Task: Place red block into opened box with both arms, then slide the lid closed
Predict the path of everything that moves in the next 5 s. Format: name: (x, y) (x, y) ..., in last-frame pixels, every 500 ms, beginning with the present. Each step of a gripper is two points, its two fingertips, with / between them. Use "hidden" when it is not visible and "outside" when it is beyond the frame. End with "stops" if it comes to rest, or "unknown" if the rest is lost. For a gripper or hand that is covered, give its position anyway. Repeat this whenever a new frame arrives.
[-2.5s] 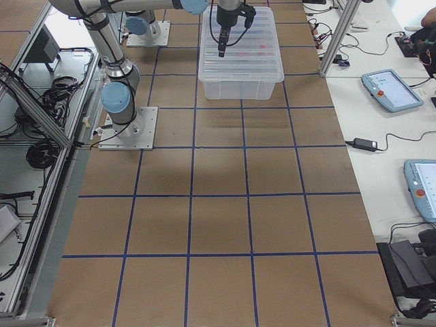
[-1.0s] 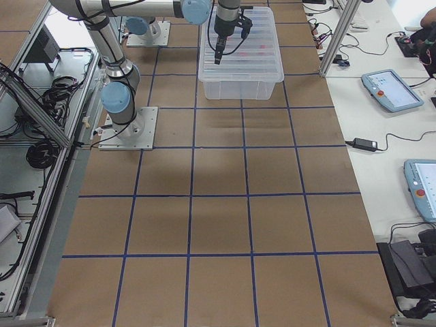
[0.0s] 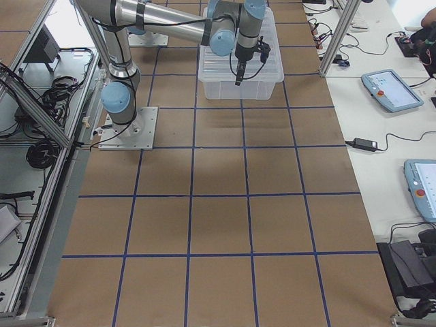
clear plastic box lid: (240, 42) (240, 42) (240, 44) (240, 46) (240, 49) (240, 57) (240, 63) (240, 66) stops
robot's left gripper: outside outside outside outside outside outside (233, 2)/(232, 8) (234, 11)/(233, 17) (235, 15)/(234, 19) (239, 6)/(238, 8) outside
robot's right gripper: (239, 72)/(237, 85) (239, 76)/(237, 89) (239, 78)/(238, 91) (240, 84)/(239, 98) (240, 89)/(240, 103) (240, 97)/(241, 112) (240, 103)/(242, 118) (240, 107)/(243, 122) stops

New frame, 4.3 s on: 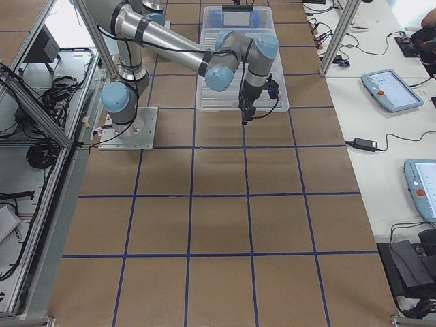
robot's left gripper: (236, 13)/(236, 16) outside outside (241, 10)/(241, 13) (238, 21)/(239, 24) (237, 27)/(238, 30) (238, 33)/(238, 36) (239, 34)/(240, 38) (243, 16)/(244, 25) outside/(241, 2) outside

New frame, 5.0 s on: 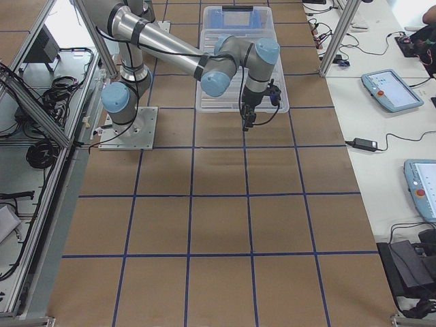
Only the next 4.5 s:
clear plastic box lid: (240, 68) (240, 67) (241, 67) (241, 63) (241, 58) (241, 52) (241, 46) stops
robot's right gripper: (243, 114)/(245, 130) (241, 116)/(243, 132) (241, 115)/(242, 130) (242, 110)/(242, 126) (243, 104)/(242, 118) (243, 96)/(241, 110) (242, 88)/(240, 101) (242, 84)/(239, 97) (245, 77)/(243, 90) (241, 66)/(238, 80)

